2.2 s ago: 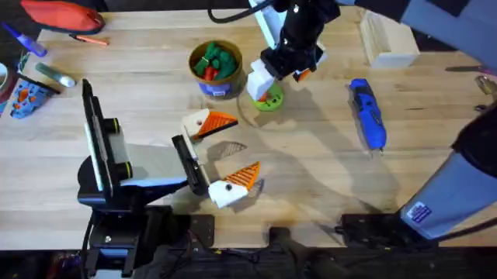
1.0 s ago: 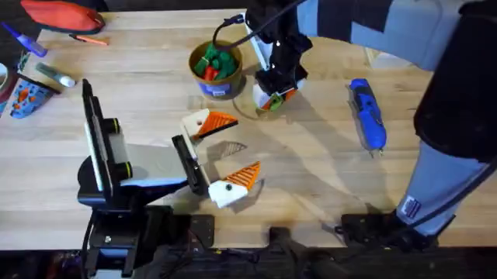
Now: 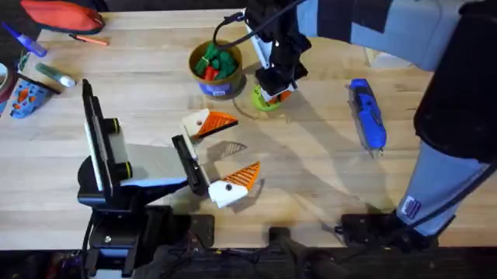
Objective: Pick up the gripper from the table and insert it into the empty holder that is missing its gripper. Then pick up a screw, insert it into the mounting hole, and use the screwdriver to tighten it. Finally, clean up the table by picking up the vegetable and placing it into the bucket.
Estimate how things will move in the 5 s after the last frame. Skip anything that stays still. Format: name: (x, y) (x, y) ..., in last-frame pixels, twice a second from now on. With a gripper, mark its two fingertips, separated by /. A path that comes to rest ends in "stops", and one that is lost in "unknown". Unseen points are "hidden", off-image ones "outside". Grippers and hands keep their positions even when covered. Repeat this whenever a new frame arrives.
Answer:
small black screw: (273, 101) (273, 101) (273, 101) (273, 101) (273, 102) (273, 102) (273, 102) (273, 100) (274, 95) (291, 71) (290, 77)
right gripper: (270, 104)/(280, 101) (270, 104)/(280, 101) (271, 104)/(280, 101) (271, 104)/(280, 101) (270, 104)/(276, 102) (270, 104)/(275, 102) (270, 104)/(275, 102) (270, 101)/(275, 99) (272, 95)/(276, 93) (290, 71)/(294, 68) (289, 76)/(293, 74)

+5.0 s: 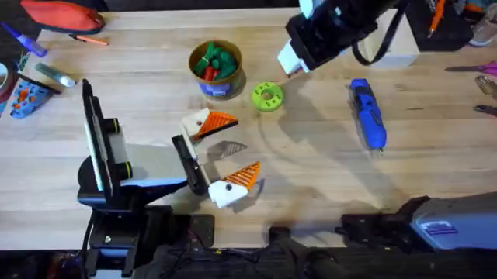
small black screw: (290, 77) (255, 94) (220, 111) (200, 122) hidden hidden hidden hidden hidden hidden hidden
right gripper: (289, 76)/(293, 74) (254, 92)/(258, 90) (218, 109)/(223, 107) (197, 120)/(202, 118) (197, 123)/(202, 122) stops

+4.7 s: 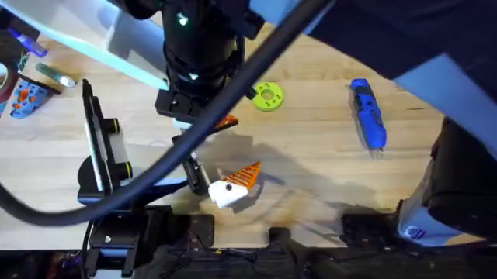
right gripper: (197, 122)/(202, 122) (197, 122)/(202, 122) (197, 123)/(202, 123) (197, 123)/(201, 123) (197, 123)/(202, 123) (197, 123)/(202, 123) (197, 123)/(202, 123) (196, 123)/(204, 124) (195, 123)/(206, 126) (194, 122)/(208, 127) (200, 113)/(221, 121)

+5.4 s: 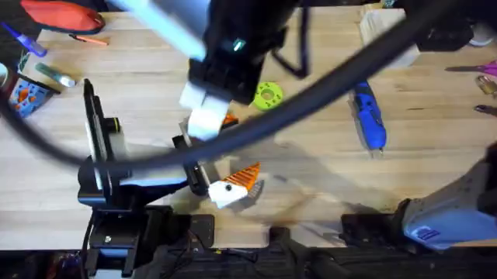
small black screw: hidden (200, 122) (200, 122) (200, 122) (200, 122) (200, 123) (204, 132) (209, 144) stops
left gripper: (238, 120)/(259, 162) (238, 120)/(259, 162) (238, 120)/(259, 162) (238, 120)/(259, 162) (238, 120)/(259, 162) (238, 120)/(259, 162) (242, 128)/(255, 153) (248, 138)/(248, 139) stops
right gripper: (204, 105)/(231, 116) (230, 71)/(250, 86) (290, 84)/(334, 68) (331, 83)/(382, 79) (346, 82)/(400, 83) (346, 82)/(398, 83) (346, 82)/(398, 83) (349, 84)/(402, 85) (358, 88)/(410, 89) (363, 97)/(413, 98) (362, 104)/(409, 102)

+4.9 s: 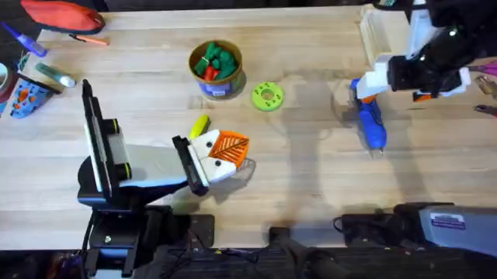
right gripper: (366, 103)/(414, 101) (349, 109)/(391, 106) (348, 110)/(388, 108) (347, 111)/(386, 110) (345, 114)/(385, 113) (345, 115)/(383, 115) (352, 115)/(380, 114) (355, 115)/(378, 114) (352, 115)/(382, 113) (347, 113)/(388, 108) (346, 111)/(385, 102)

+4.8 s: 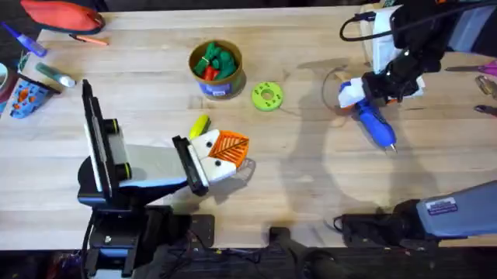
blue electric screwdriver: (368, 115) (368, 115) (368, 115) (367, 115) (377, 99) (407, 53) (404, 23) (349, 17) (294, 12) (257, 40) (231, 48)
right gripper: (346, 112)/(386, 104) (346, 110)/(383, 103) (350, 110)/(378, 105) (354, 110)/(375, 106) (354, 110)/(375, 106) outside outside outside outside (240, 29)/(260, 4) (213, 53)/(242, 9)

